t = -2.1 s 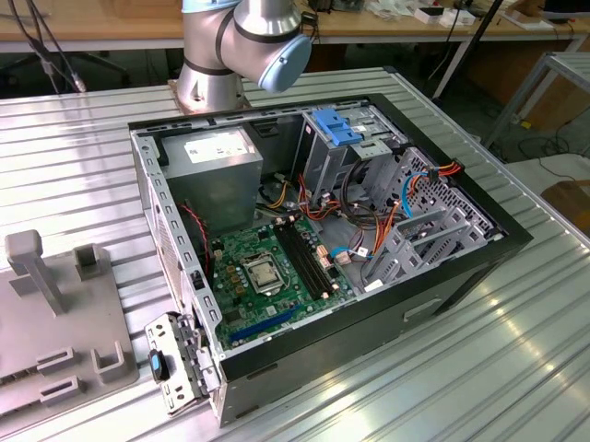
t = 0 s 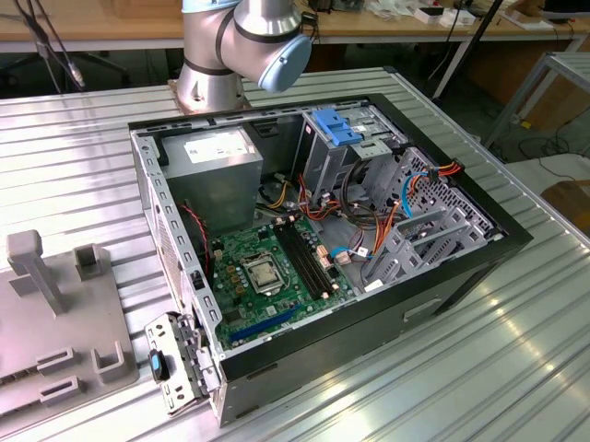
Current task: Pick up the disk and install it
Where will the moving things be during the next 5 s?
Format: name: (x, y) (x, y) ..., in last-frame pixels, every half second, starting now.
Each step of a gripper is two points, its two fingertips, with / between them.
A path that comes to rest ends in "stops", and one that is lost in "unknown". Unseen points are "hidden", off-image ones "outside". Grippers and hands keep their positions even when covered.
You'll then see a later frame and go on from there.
hard disk in blue caddy: hidden hidden hidden hidden hidden hidden (5, 124) (13, 110) (21, 95) (29, 81) (38, 71)

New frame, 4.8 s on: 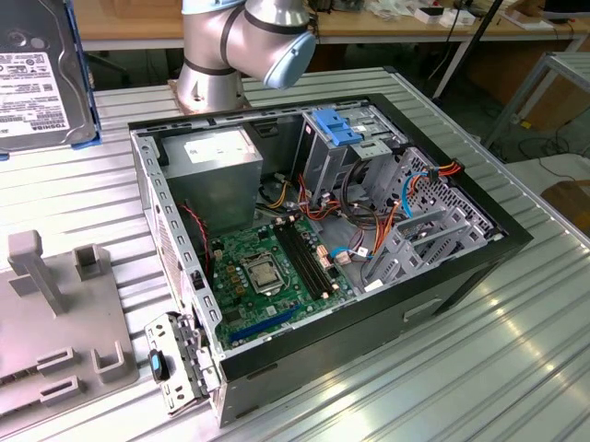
hard disk in blue caddy: (33, 72) (44, 70) (56, 68) (67, 66) (78, 64) (97, 63) (115, 62) (134, 61) (148, 60) (162, 60) (177, 59)
gripper: outside outside (13, 10)/(15, 27) (31, 10)/(34, 26) (49, 10)/(54, 25) (77, 9)/(82, 25) (96, 9)/(102, 24) (113, 9)/(120, 24) (132, 9)/(139, 24) (145, 10)/(153, 24) (160, 10)/(169, 24)

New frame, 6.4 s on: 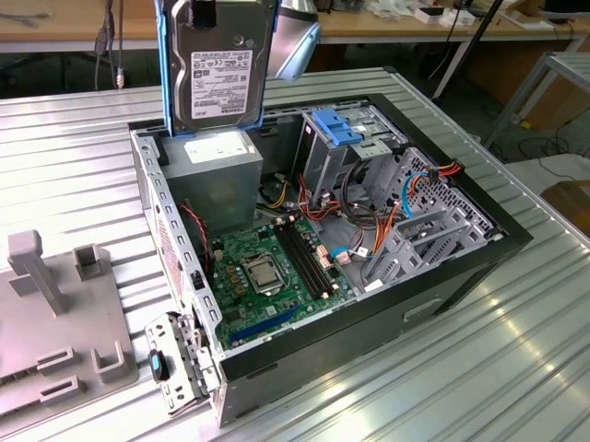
hard disk in blue caddy: (216, 61) (223, 66) (234, 70) (253, 71) (261, 76) (271, 82) (283, 90) (295, 96) (307, 99) (316, 106) (324, 113)
gripper: (202, 15)/(212, 28) (209, 19)/(219, 33) (215, 26)/(225, 40) (238, 26)/(249, 40) (249, 32)/(260, 46) (256, 42)/(267, 56) (267, 51)/(280, 67) (287, 53)/(300, 68) (299, 59)/(312, 73) (307, 69)/(320, 85) (317, 75)/(331, 90)

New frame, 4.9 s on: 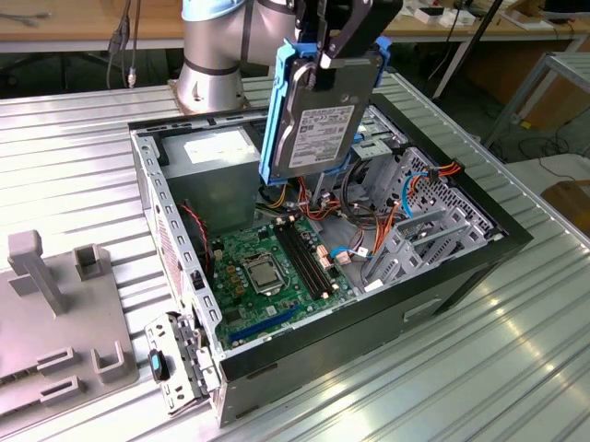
hard disk in blue caddy: (322, 112) (332, 115) (340, 117) (340, 117) (340, 117) (340, 117) (343, 117) (345, 116) (349, 116) (355, 118) (361, 120)
gripper: (314, 74)/(328, 89) (329, 77)/(343, 92) (331, 77)/(345, 92) (331, 77)/(345, 92) (331, 77)/(345, 92) (330, 77)/(345, 92) (330, 77)/(346, 92) (332, 77)/(347, 92) (342, 76)/(356, 91) (349, 76)/(364, 91) (355, 79)/(370, 94)

